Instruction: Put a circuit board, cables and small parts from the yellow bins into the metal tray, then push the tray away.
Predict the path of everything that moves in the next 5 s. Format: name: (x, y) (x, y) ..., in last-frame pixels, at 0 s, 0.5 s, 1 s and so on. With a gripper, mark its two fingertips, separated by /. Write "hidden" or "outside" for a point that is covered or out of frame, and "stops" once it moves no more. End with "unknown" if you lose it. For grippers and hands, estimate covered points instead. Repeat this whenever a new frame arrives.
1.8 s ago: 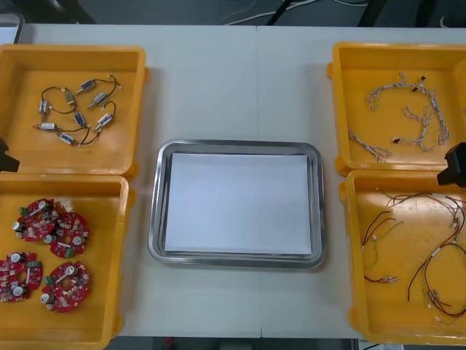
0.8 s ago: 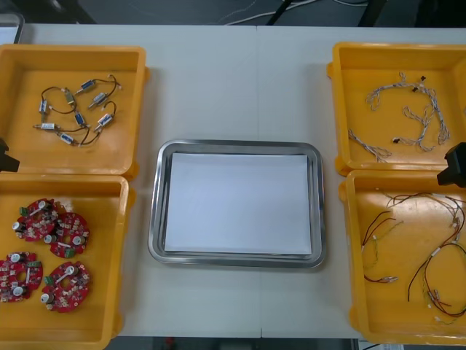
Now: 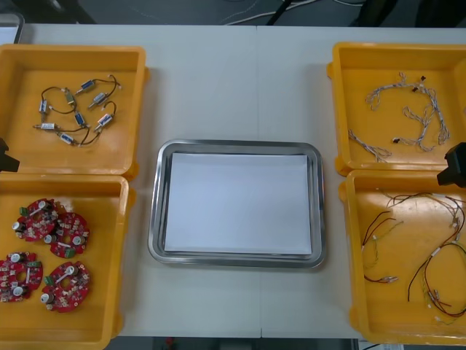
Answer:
robot's left gripper: (16, 167)/outside (16, 167)/outside (16, 167)/outside (16, 167)/outside (16, 167)/outside (16, 167)/outside (15, 176)/outside (11, 178)/outside outside outside outside
robot's right gripper: (440, 183)/outside (440, 183)/outside (440, 183)/outside (440, 183)/outside (440, 183)/outside (440, 183)/outside (437, 199)/(465, 200) (448, 200)/outside (462, 216)/outside (446, 225)/outside (436, 232)/(454, 253)

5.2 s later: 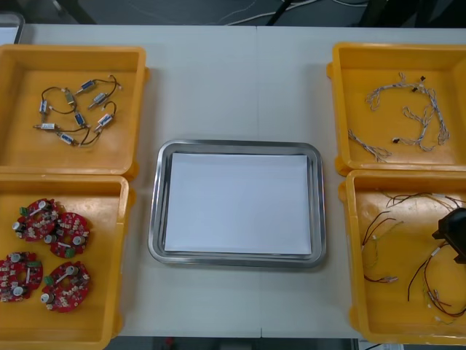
multicoloured wire harness: (435, 257) (435, 257) (435, 257) (437, 258) (448, 264) (463, 261) (465, 249) (462, 222) (447, 212) (433, 205) (423, 210)
robot's left gripper: outside outside outside (6, 241)/outside (27, 232)/(10, 256) (32, 253)/(15, 276) (35, 250)/(18, 273) (40, 252)/(23, 275) (42, 254)/(26, 277) (41, 255)/(26, 276) (34, 265)/(33, 267)
robot's right gripper: (435, 238)/(454, 259) (428, 238)/(446, 258) (425, 242)/(443, 262) (434, 251)/(434, 252) (445, 259)/(445, 260) outside outside (457, 204)/(457, 204) (437, 206)/(438, 206) (427, 214)/(428, 214) (419, 221)/(420, 220)

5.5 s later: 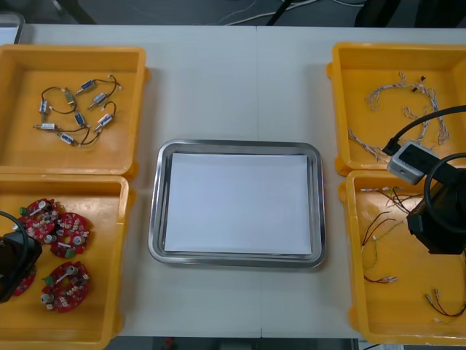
red round circuit board: (13, 273) (12, 236) (12, 200) (66, 158) (137, 161) (175, 182) (180, 202) (181, 215) hidden hidden hidden
robot's left gripper: (28, 270)/(27, 272) outside (2, 218)/outside (86, 158)/(84, 159) (154, 177)/(151, 177) (182, 200)/(180, 199) (184, 226)/(182, 225) (187, 234)/(184, 234) (189, 240)/(187, 239) (199, 231)/(197, 231) (206, 233)/(188, 229)

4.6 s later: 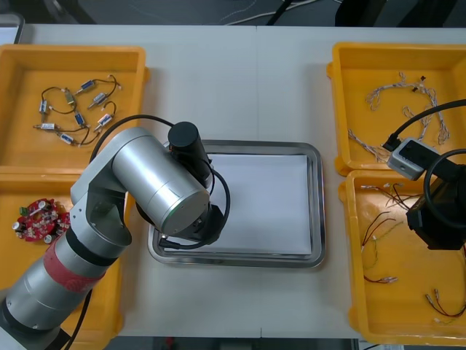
multicoloured wire harness: (411, 211) (411, 211) (411, 211) (407, 215) (382, 221) (335, 220) (290, 219) (273, 227) (269, 232) stops
robot's left gripper: (199, 231)/(197, 231) (209, 233)/(186, 228) (211, 223)/(187, 218) (160, 172)/(135, 172) (61, 131)/(32, 137) (10, 148)/outside (13, 126)/outside (14, 110)/outside (10, 113)/outside (14, 103)/(2, 124) (16, 100)/(8, 121)
robot's right gripper: (411, 217)/(411, 216) (411, 217)/(411, 216) (411, 217)/(411, 216) (407, 221)/(407, 221) (380, 234)/(381, 234) (329, 233)/(329, 232) (284, 227)/(285, 227) (263, 235)/(263, 235) (264, 242)/(264, 241) (260, 252)/(265, 229) (262, 237)/(268, 213)

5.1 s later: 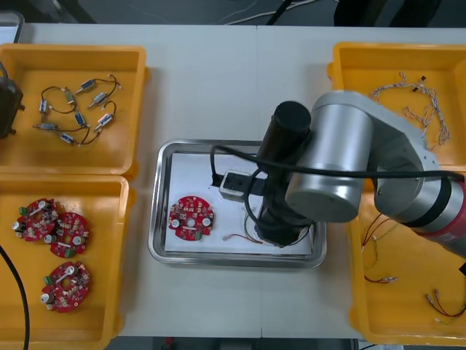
small solenoid with black wire: (54, 127) (54, 127) (54, 127) (54, 127) (53, 130) (50, 136) (39, 124) (41, 116) (95, 147) (146, 172) (172, 180)
small solenoid with black wire: (72, 139) (72, 139) (72, 139) (72, 139) (71, 142) (70, 148) (69, 149) (69, 149) (69, 149) hidden hidden
robot's left gripper: (21, 110)/(13, 131) (44, 115)/(36, 135) (49, 115)/(41, 135) (52, 122)/(44, 141) (50, 129)/(48, 133) (50, 135)/(47, 140) (32, 125)/(28, 130) (32, 101)/(26, 105) (102, 140)/(96, 142) (162, 168)/(156, 168) (182, 178)/(176, 178)
robot's right gripper: (266, 233)/(274, 210) (279, 201)/(296, 183) (301, 192)/(325, 184) (358, 180)/(384, 180) (395, 171)/(423, 175) (419, 157)/(447, 165) (431, 139)/(458, 147) (441, 120)/outside (431, 101)/(455, 109) (426, 103)/(448, 112) (415, 113)/(435, 122)

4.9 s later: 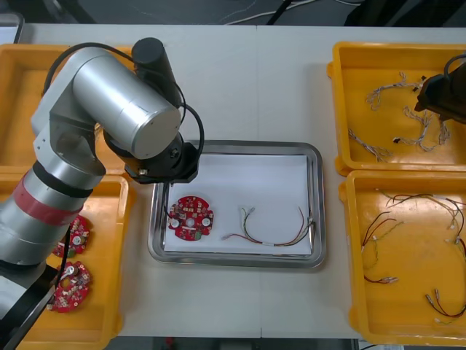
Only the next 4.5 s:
small solenoid with black wire: (167, 182) (186, 174) (188, 172) (185, 173) stops
white twisted cable: (417, 129) (417, 129) (417, 129) (415, 128) (414, 124) (414, 119) (417, 112) (411, 108) (374, 107) (325, 134)
robot's left gripper: (177, 178)/(171, 178) (194, 170)/(188, 170) (195, 168)/(190, 168) (193, 167)/(188, 167) (191, 169)/(185, 170) (198, 169)/(178, 170) (201, 169)/(179, 169) (199, 156)/(175, 159) (141, 113)/(116, 120) (54, 125)/(28, 137)
robot's right gripper: (417, 110)/(438, 118) (413, 120)/(434, 128) (409, 127)/(429, 135) (414, 130)/(421, 133) (416, 129)/(417, 129) (417, 118)/(418, 118) (427, 109)/(428, 109) (419, 103)/(420, 103) (376, 101)/(377, 101) (314, 136)/(314, 136)

